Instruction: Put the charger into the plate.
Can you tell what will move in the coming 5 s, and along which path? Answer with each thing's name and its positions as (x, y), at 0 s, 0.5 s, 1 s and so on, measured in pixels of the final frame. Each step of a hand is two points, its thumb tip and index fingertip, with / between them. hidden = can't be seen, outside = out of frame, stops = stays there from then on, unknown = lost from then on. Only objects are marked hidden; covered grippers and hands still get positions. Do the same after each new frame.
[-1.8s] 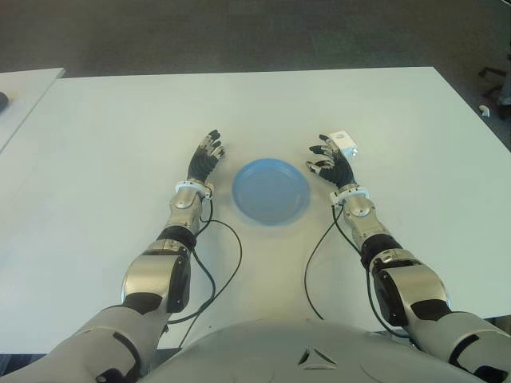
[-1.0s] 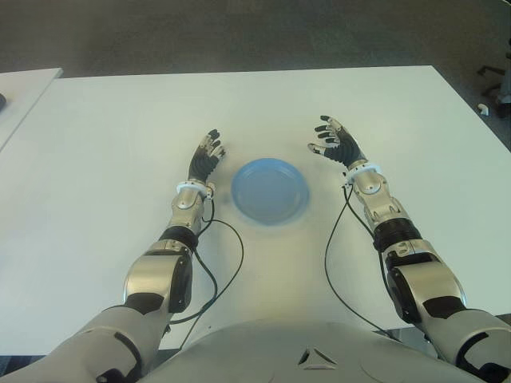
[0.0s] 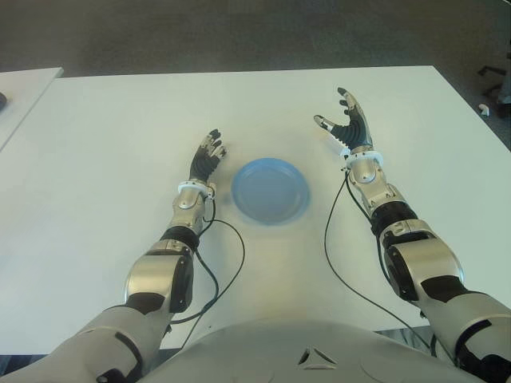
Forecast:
white charger: (343, 144) (343, 144) (343, 143) (342, 143) (341, 143) (340, 143) (338, 142) (334, 142) (330, 144) (327, 147) (324, 151)
right robot hand: (315, 117)/(339, 89) (319, 126)/(345, 99) (323, 137)/(347, 113) (326, 149)/(348, 127) (327, 155)/(348, 135) (326, 155)/(346, 135) (324, 155)/(345, 135) (321, 154)/(342, 135) (320, 154)/(338, 137) (317, 157)/(334, 140) (313, 158)/(331, 142)

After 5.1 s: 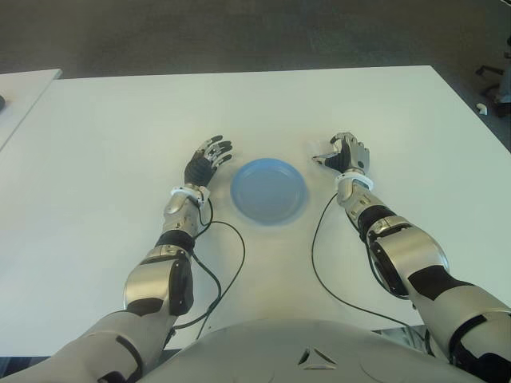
white charger: (323, 152) (323, 152) (323, 152) (323, 152) (323, 152) (323, 152) (323, 152) (323, 152) (323, 152) (327, 160) (335, 173)
right robot hand: (312, 158)/(331, 142) (311, 160)/(329, 143) (310, 162)/(328, 144) (310, 160)/(329, 144) (308, 142)/(328, 125) (303, 132)/(324, 112) (295, 131)/(314, 110) (293, 135)/(312, 113) (292, 138)/(313, 116) (294, 147)/(314, 126) (298, 160)/(315, 140)

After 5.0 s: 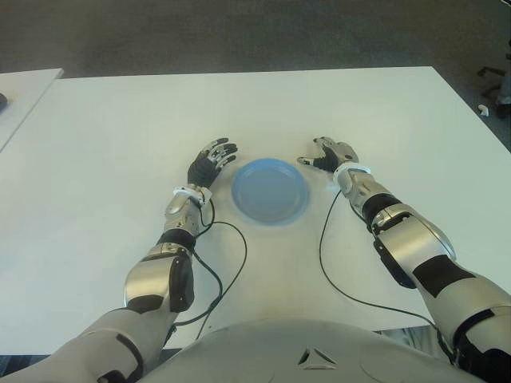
right robot hand: (298, 160)/(315, 140) (299, 162)/(315, 141) (301, 163)/(316, 141) (303, 162)/(317, 140) (312, 152)/(326, 131) (313, 132)/(326, 109) (310, 125)/(324, 100) (310, 124)/(324, 99) (313, 143)/(323, 121) (316, 162)/(323, 142) (321, 175)/(324, 155)

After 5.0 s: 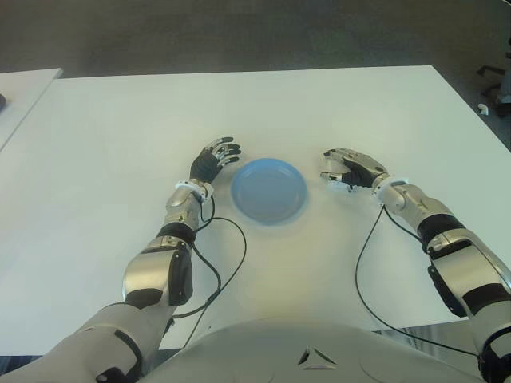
right robot hand: (321, 175)/(324, 155) (328, 177)/(331, 157) (331, 175)/(332, 154) (333, 176)/(333, 154) (334, 178)/(332, 155) (331, 186)/(331, 159) (328, 192)/(329, 160) (325, 193)/(327, 158) (324, 192)/(326, 157) (324, 192)/(328, 155) (328, 187)/(336, 155)

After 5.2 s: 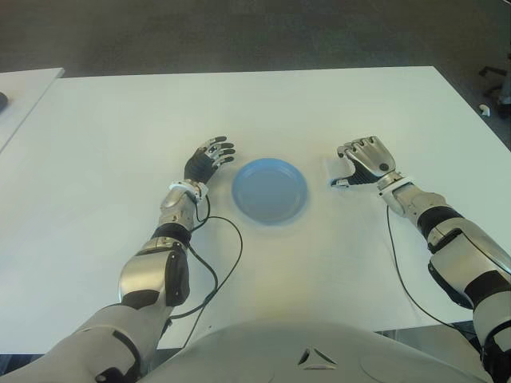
right robot hand: (331, 184)/(340, 155) (337, 181)/(343, 154) (344, 179)/(346, 152) (346, 176)/(347, 149) (340, 169)/(345, 138) (329, 159)/(338, 124) (318, 149)/(332, 120) (312, 144)/(334, 121) (311, 140)/(338, 121) (311, 140)/(339, 123) (313, 146)/(341, 128)

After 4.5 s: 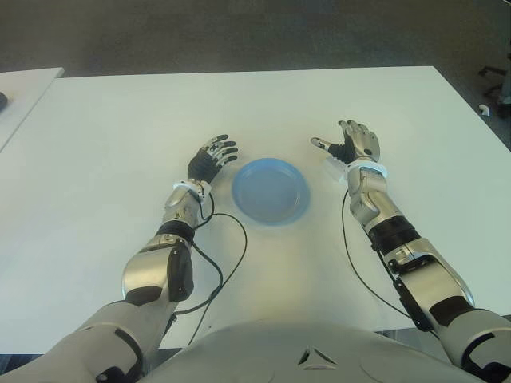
right robot hand: (311, 140)/(339, 123) (313, 146)/(341, 128) (315, 152)/(343, 134) (315, 157)/(344, 139) (315, 162)/(345, 144) (314, 166)/(346, 148) (314, 165)/(345, 147) (314, 164)/(344, 146) (315, 168)/(346, 146) (319, 166)/(348, 148) (320, 166)/(348, 149)

